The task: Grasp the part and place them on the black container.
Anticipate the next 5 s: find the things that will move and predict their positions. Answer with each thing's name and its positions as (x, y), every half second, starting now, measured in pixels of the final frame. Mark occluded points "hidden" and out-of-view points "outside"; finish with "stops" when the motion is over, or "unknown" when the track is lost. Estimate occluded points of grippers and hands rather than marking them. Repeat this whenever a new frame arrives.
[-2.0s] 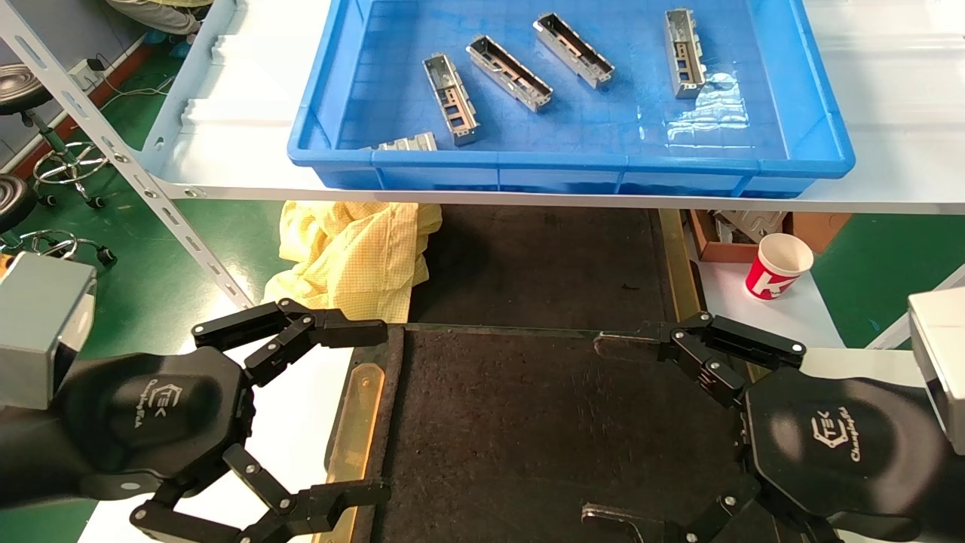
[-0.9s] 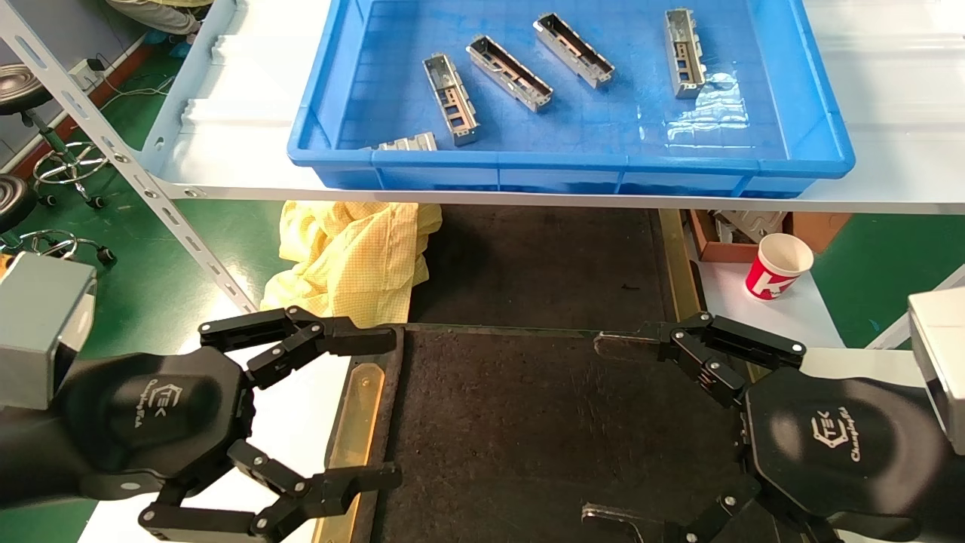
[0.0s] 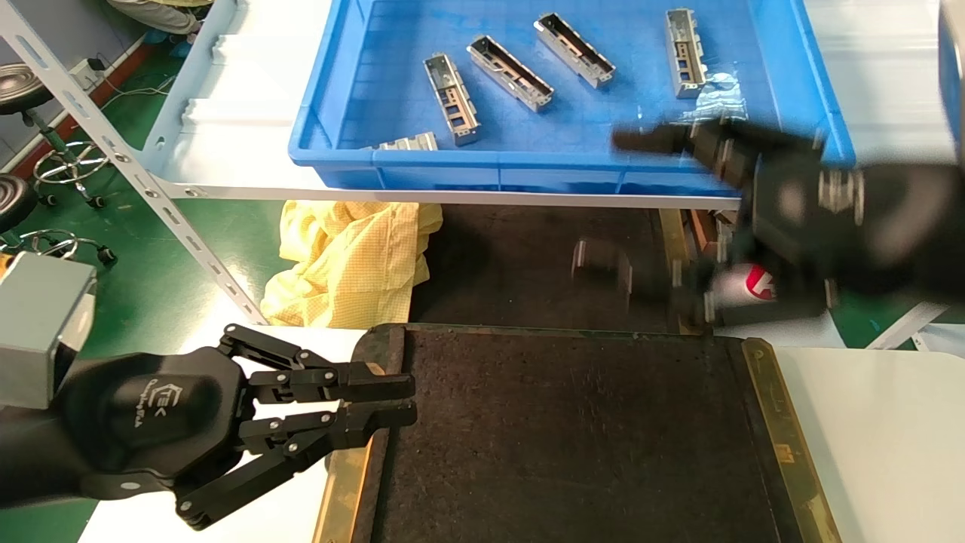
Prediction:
rectangular metal part: (574, 50) (574, 50) (574, 50) (574, 50) (573, 48) (565, 50) (564, 67) (567, 92) (564, 138) (532, 262) (501, 386)
robot's left gripper: (337, 393) (338, 393) (338, 393) (338, 393) (338, 393) (338, 393) (338, 393) (335, 393) (323, 394) (315, 394) (313, 395)
robot's right gripper: (650, 180) (643, 53) (617, 57) (603, 57) (599, 53) (586, 62) (591, 22) (605, 20) (650, 123) (619, 290) (547, 392)

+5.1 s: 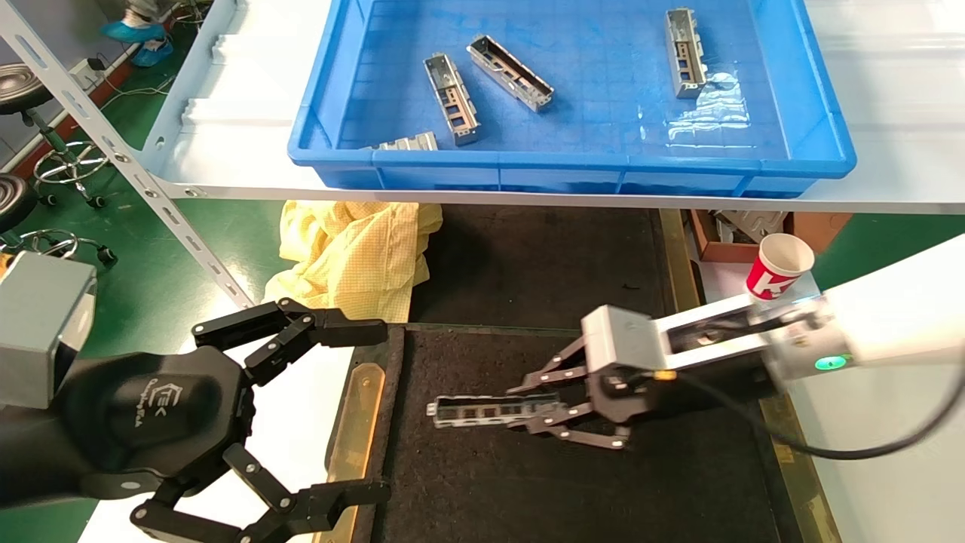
rectangular metal part: (495, 410) (479, 404) (463, 397) (448, 391) stops
robot's right gripper: (533, 396) (499, 380) (476, 381) (469, 392) (470, 403) (467, 384) (480, 365) (484, 364) (510, 351) (558, 349) (618, 379)

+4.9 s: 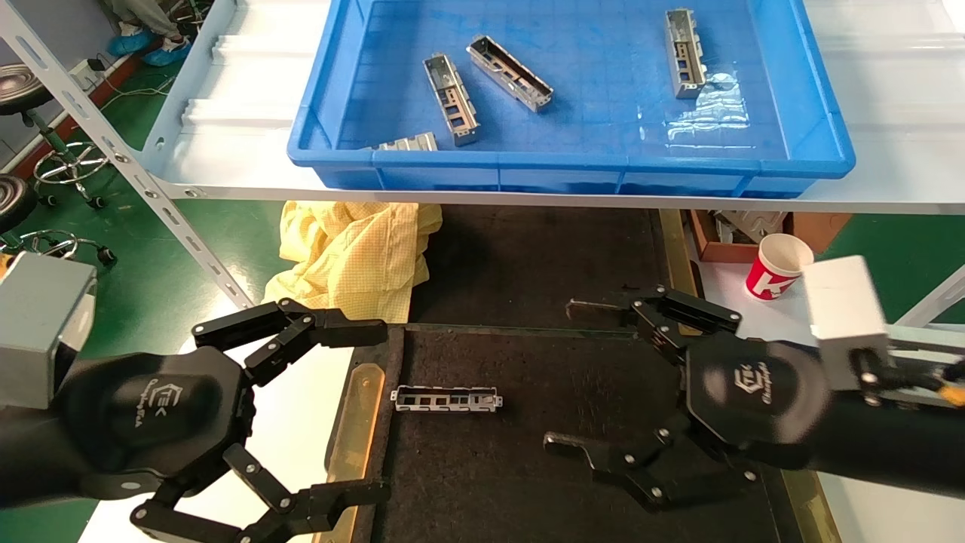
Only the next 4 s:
robot's right gripper: (606, 369) (656, 435) (652, 424) stops

